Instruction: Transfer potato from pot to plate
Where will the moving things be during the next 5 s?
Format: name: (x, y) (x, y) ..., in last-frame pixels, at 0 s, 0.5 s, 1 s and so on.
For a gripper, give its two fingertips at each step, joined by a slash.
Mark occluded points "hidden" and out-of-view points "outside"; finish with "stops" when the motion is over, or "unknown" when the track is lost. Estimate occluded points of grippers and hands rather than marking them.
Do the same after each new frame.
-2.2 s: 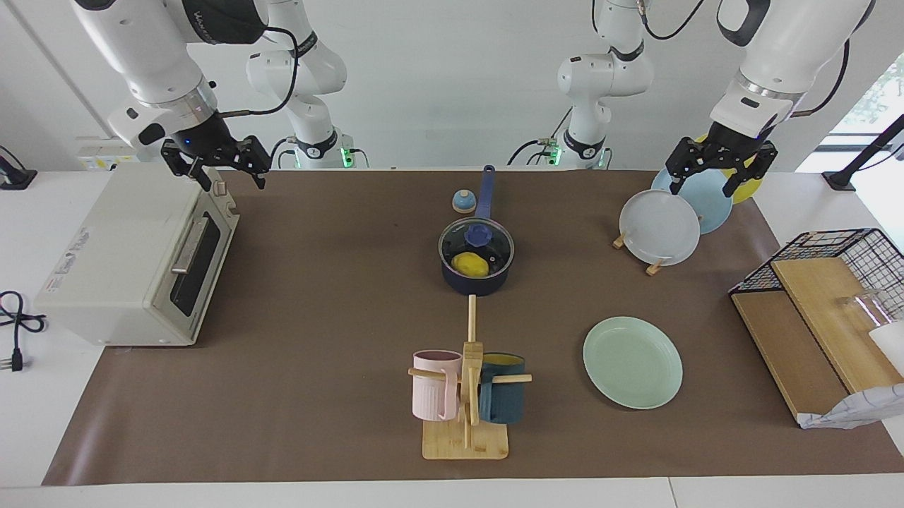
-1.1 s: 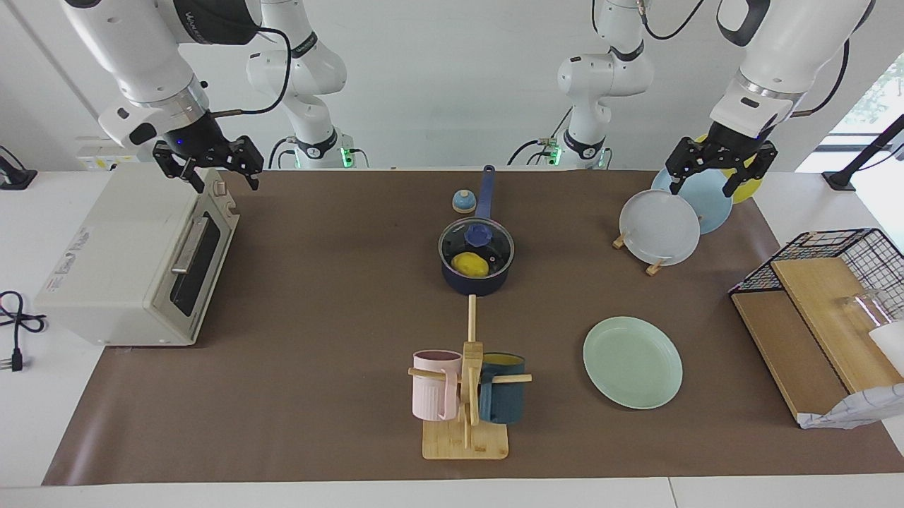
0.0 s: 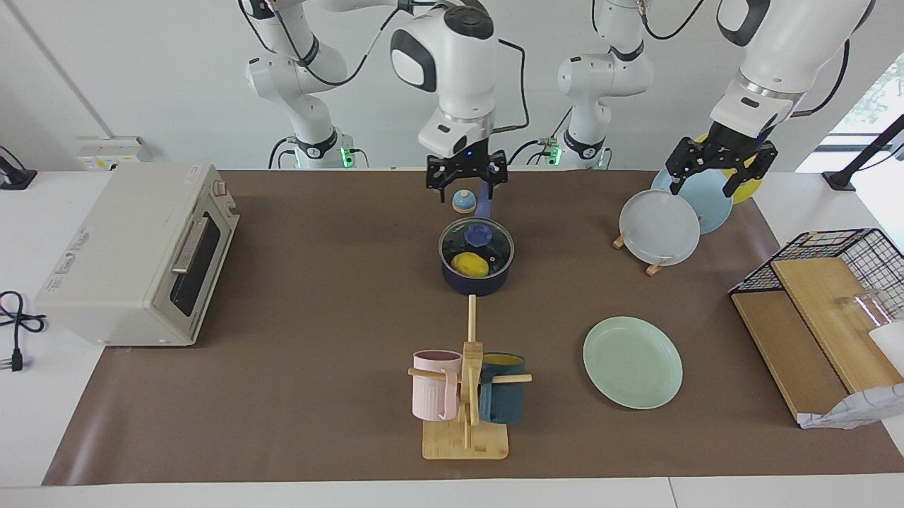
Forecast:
glass pot lid with blue knob: (476, 247) (476, 247) (476, 247) (476, 247) (476, 247) (476, 247) (474, 248) (440, 265) (341, 302) (283, 310) (285, 310)
robot's left gripper: (677, 191)/(726, 193) (677, 191)/(726, 193) (676, 192)/(725, 193) (671, 191)/(720, 193) (670, 191)/(719, 193) (670, 191)/(719, 193) (670, 191)/(719, 193) (670, 191)/(719, 194) (660, 192)/(709, 194) (556, 210)/(600, 209) (473, 253)/(512, 250)
robot's right gripper: (445, 200)/(488, 197) (458, 226)/(499, 221) (456, 233)/(495, 228) (457, 236)/(495, 229) (457, 239)/(493, 231) (456, 243)/(490, 235) (464, 243)/(490, 237) (431, 256)/(459, 252) (314, 297)/(345, 290) (268, 307)/(298, 299) (263, 305)/(291, 297)

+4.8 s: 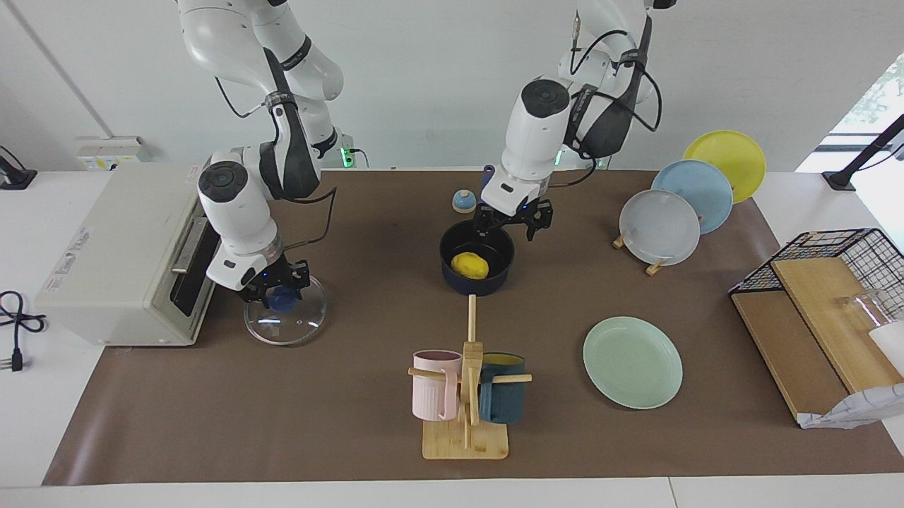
robot's left gripper: (487, 242)/(527, 239) (466, 258)/(503, 255) (461, 252)/(497, 250) (457, 249)/(494, 248) (455, 255)/(491, 253) (456, 260)/(488, 258) (461, 261)/(482, 260) (467, 259)/(481, 258) (494, 247)/(494, 247) (485, 253)/(497, 252) (467, 253)/(503, 252)
robot's right gripper: (268, 305)/(297, 298) (267, 303)/(295, 295) (254, 297)/(296, 287) (221, 227)/(271, 224) (231, 200)/(281, 202) (235, 198)/(284, 198) (224, 202)/(273, 203) stops

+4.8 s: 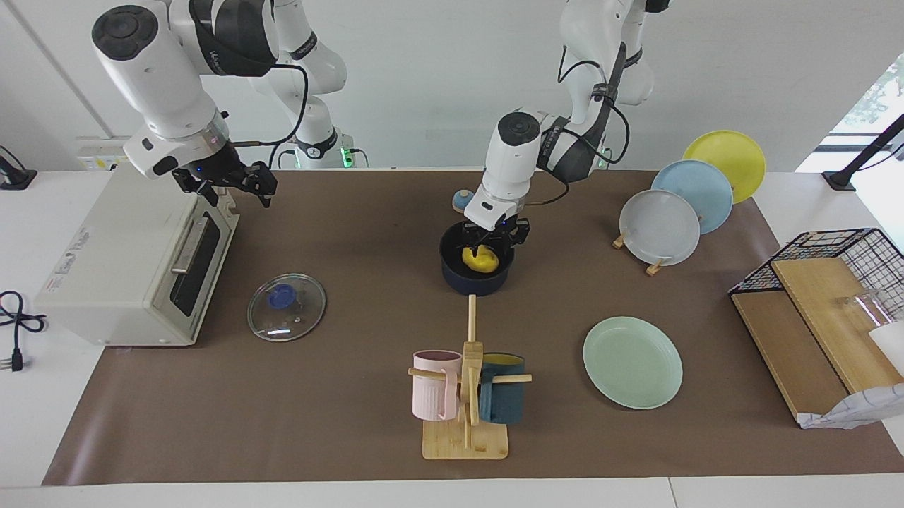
robot's left gripper: (475, 254)/(503, 252) (462, 257)/(498, 256) (461, 261)/(492, 259) (468, 263)/(481, 263) (474, 259)/(475, 259) (461, 254)/(476, 253) (446, 236)/(481, 230) (447, 239)/(481, 231) (469, 255)/(503, 246) (462, 251)/(496, 242) (459, 253)/(492, 243)

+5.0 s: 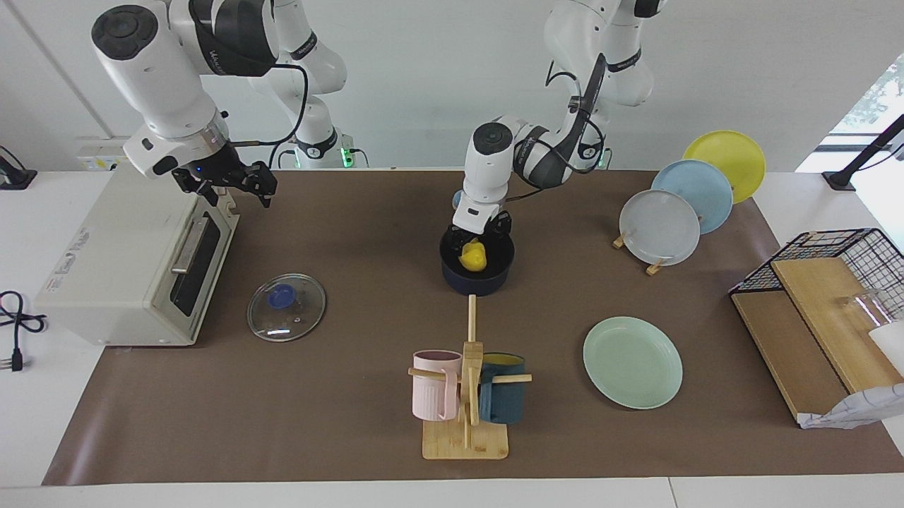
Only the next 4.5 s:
yellow potato: (473, 254) (478, 254) (479, 254) (559, 268) (636, 300) (634, 346) (625, 354) stops
robot's left gripper: (459, 253)/(492, 244) (465, 254)/(487, 248) (465, 255)/(487, 248) (500, 246)/(525, 240) (631, 295)/(659, 293) (620, 347)/(646, 347) (614, 347)/(641, 347) (653, 305)/(698, 305) (681, 199)/(730, 198) (665, 191)/(711, 190)

